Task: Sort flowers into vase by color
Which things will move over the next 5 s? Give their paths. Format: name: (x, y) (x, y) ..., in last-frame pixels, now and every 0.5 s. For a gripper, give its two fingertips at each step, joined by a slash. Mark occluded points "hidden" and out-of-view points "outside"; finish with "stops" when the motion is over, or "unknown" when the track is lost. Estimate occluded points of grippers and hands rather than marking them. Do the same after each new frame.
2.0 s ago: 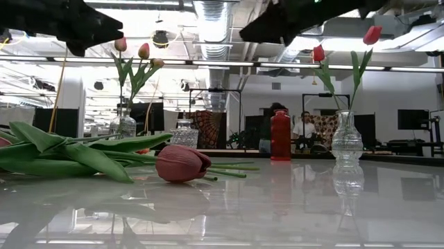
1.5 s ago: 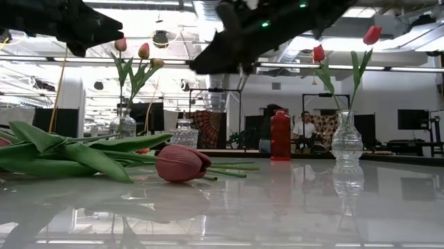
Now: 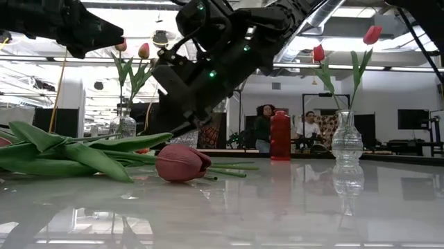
orange tulip: (142, 158) (142, 158) (142, 158) (144, 158) (155, 147) (186, 110) (234, 99) (260, 64) (241, 46) (221, 46) (221, 38)
robot's left gripper: (124, 41)/(124, 34) (124, 41)/(124, 34) (124, 41)/(124, 34) (124, 41)/(124, 34) (124, 39)/(124, 32) (124, 35)/(124, 27) (125, 33)/(124, 25) (129, 40)/(128, 30) (153, 36)/(155, 25) (191, 41)/(196, 32) (214, 28)/(220, 19)
robot's right gripper: (145, 135)/(152, 137) (140, 156)/(148, 156) (147, 160)/(154, 160) (152, 160)/(153, 160) (168, 143)/(169, 143) (199, 107)/(199, 107) (249, 94)/(249, 94) (268, 63)/(268, 63) (244, 46)/(244, 46) (221, 46)/(221, 46) (219, 35)/(219, 35)

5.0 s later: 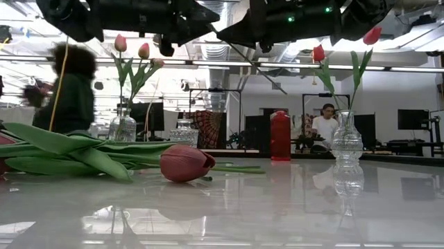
orange tulip: (221, 38) (221, 38) (212, 41) (192, 39) (167, 48) (166, 58) (167, 70) (168, 82) (165, 83) stops
robot's left gripper: (214, 28)/(220, 19) (217, 27)/(217, 26) (214, 33)/(214, 33) (193, 31)/(194, 31) (167, 36)/(167, 36) (167, 50)/(167, 50) (172, 66)/(172, 65) (166, 71)/(172, 71) (146, 74)/(151, 73) (139, 91)/(142, 88) (148, 96)/(151, 92)
robot's right gripper: (219, 35)/(219, 35) (219, 35)/(220, 36) (220, 51)/(223, 55) (232, 91)/(236, 92) (236, 97)/(239, 98) (236, 97)/(239, 98) (236, 97)/(239, 98) (236, 97)/(239, 98) (234, 93)/(237, 95) (215, 60)/(214, 61) (177, 96)/(170, 90)

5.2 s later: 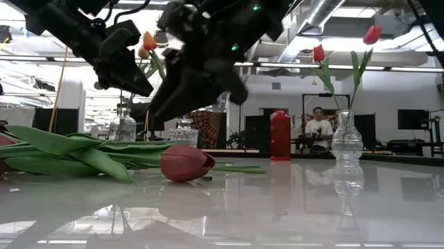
dark red tulip: (82, 148) (82, 148) (83, 145) (81, 139) (87, 132) (134, 121) (223, 111) (250, 74) (253, 50) (254, 46) (255, 45)
robot's left gripper: (149, 95)/(152, 92) (150, 94)/(153, 91) (150, 95)/(152, 91) (150, 95)/(152, 91) (150, 94)/(153, 91) (153, 88)/(157, 86) (155, 86)/(159, 83) (170, 71)/(173, 64) (210, 50)/(213, 41) (242, 38)/(247, 30) (250, 28)/(256, 19)
robot's right gripper: (161, 116)/(153, 107) (153, 148)/(145, 136) (155, 156)/(151, 149) (154, 154)/(153, 153) (168, 143)/(167, 142) (212, 140)/(212, 139) (276, 133)/(276, 132) (272, 95)/(272, 96) (259, 71)/(259, 72) (258, 63)/(258, 63) (257, 61)/(258, 62)

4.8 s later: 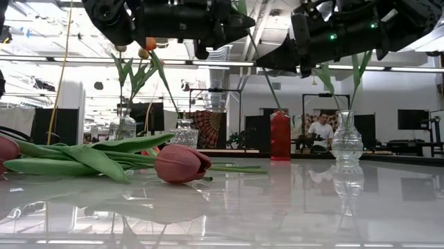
dark red tulip: (255, 46) (255, 44) (255, 44) (262, 32) (269, 28) (275, 38) (273, 55) (273, 57) (274, 70) (275, 85) (274, 89)
robot's left gripper: (249, 32)/(255, 24) (251, 25)/(254, 20) (252, 23)/(253, 22) (255, 23)/(255, 23) (276, 11)/(277, 11) (279, 31)/(279, 31) (275, 40)/(275, 39) (275, 39)/(275, 39) (276, 49)/(276, 49) (273, 62)/(279, 61) (267, 69)/(273, 68)
robot's right gripper: (258, 62)/(258, 63) (257, 60)/(257, 60) (257, 61)/(258, 63) (284, 83)/(285, 85) (312, 102)/(309, 103) stops

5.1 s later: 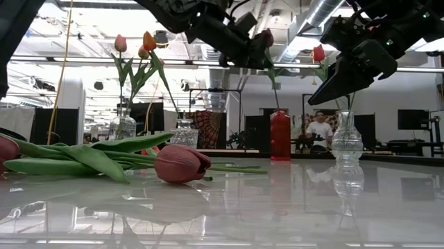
dark red tulip: (108, 160) (108, 160) (108, 160) (108, 160) (108, 160) (108, 160) (107, 161) (105, 163) (104, 165) (120, 138) (135, 111)
robot's left gripper: (265, 67)/(271, 66) (249, 74)/(253, 73) (252, 55)/(254, 52) (219, 65)/(222, 62) (191, 83)/(194, 80) (171, 78)/(167, 69) (132, 123)/(122, 116) (126, 157)/(113, 154) (121, 172)/(108, 172) (118, 173)/(116, 173) (165, 121)/(165, 121)
robot's right gripper: (313, 102)/(309, 103) (312, 101)/(309, 102) (298, 80)/(296, 84) (290, 54)/(288, 63) (251, 60)/(249, 67) (235, 97)/(235, 100) (236, 99)/(236, 101) (236, 99)/(236, 101) (237, 99)/(236, 101) (237, 99)/(236, 102) (244, 66)/(243, 72)

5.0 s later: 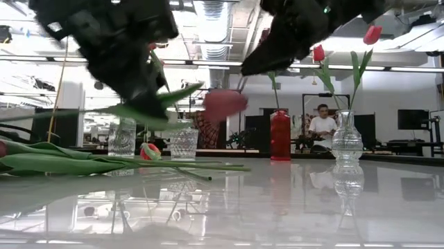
dark red tulip: (135, 111) (187, 66) (216, 37) (219, 22) (219, 19) (219, 17) (246, 15) (271, 17) (293, 30) (295, 41) (293, 50)
robot's left gripper: (165, 121)/(165, 121) (223, 59)/(223, 59) (243, 15)/(243, 15) outside outside outside outside (243, 7)/outside (243, 15)/(249, 5) stops
robot's right gripper: (244, 66)/(243, 72) (292, 21)/(286, 30) (276, 10)/(275, 19) outside/(239, 5) outside/(226, 7) outside/(225, 1) outside/(241, 1) (280, 20)/(281, 21) (297, 27)/(297, 27) (299, 27)/(299, 27) (294, 36)/(295, 37)

